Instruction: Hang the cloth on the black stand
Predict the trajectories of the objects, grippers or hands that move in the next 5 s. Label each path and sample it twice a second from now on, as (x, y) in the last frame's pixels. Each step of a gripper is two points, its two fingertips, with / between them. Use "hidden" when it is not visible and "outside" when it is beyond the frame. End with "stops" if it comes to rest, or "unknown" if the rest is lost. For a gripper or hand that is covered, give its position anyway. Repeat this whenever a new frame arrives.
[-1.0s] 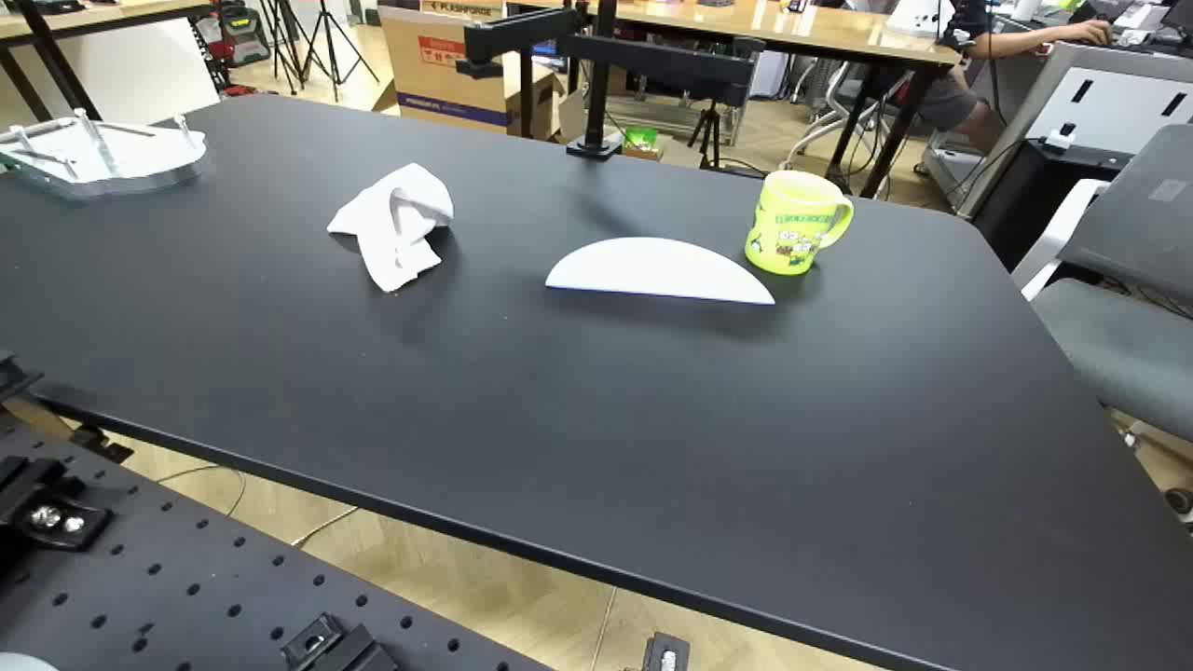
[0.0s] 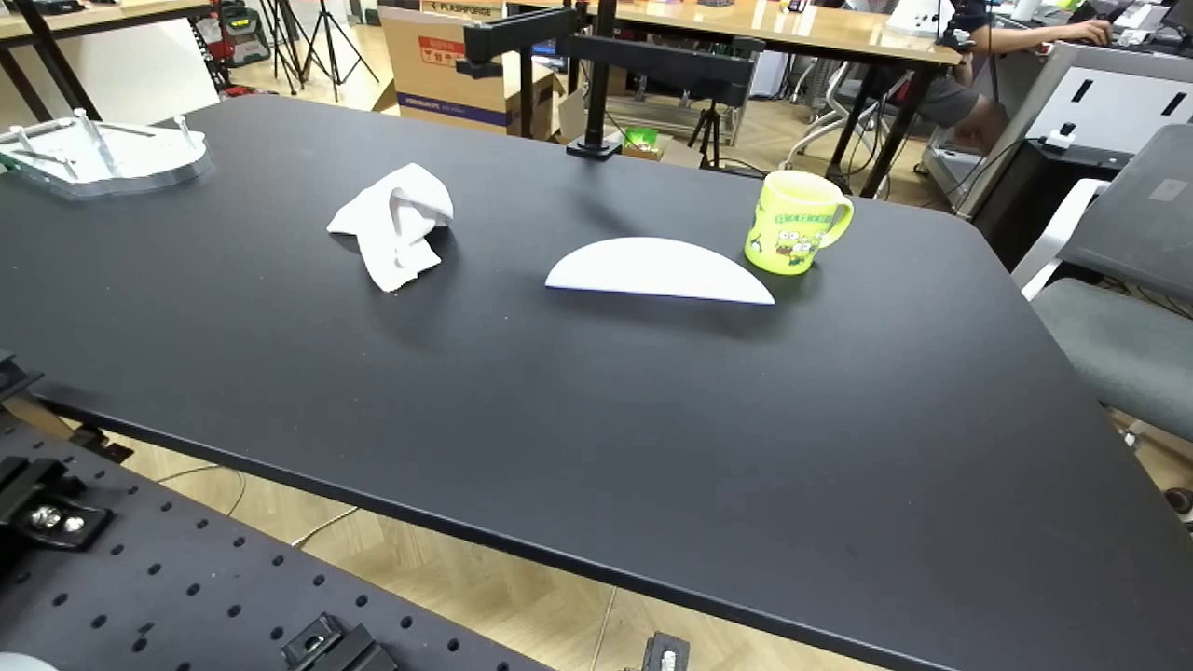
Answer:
white cloth: (393, 224) (393, 224) (393, 224) (393, 224) (393, 224) (393, 224) (392, 226) (379, 217) (364, 167) (412, 79) (453, 15)
black robot gripper: outside (314, 23)/(403, 44) (300, 107)/(389, 123) (314, 137)/(399, 154) (338, 170)/(412, 186) (362, 202)/(422, 216) (386, 211)/(402, 218) (370, 197)/(378, 206) (343, 138)/(347, 147) outside outside

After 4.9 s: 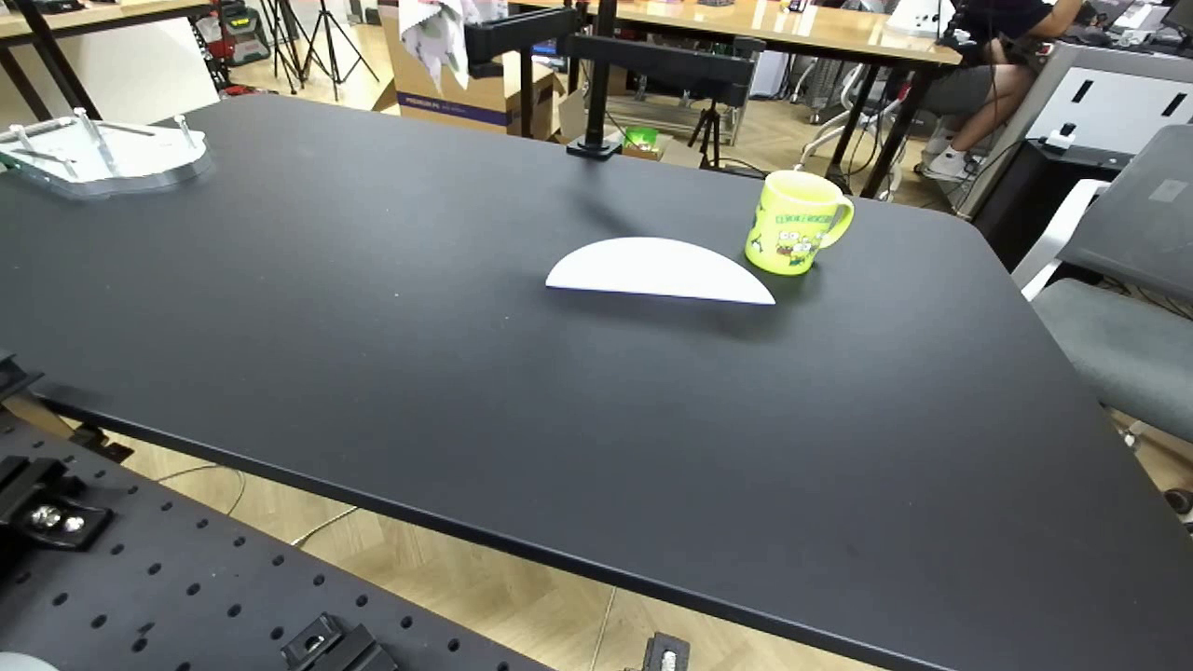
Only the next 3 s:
white cloth: (447, 15) (468, 16) (488, 18) (486, 34) (476, 49) stops
black robot gripper: outside outside outside outside (466, 6)/(474, 7) (477, 3)/(484, 5) (490, 0)/(498, 2)

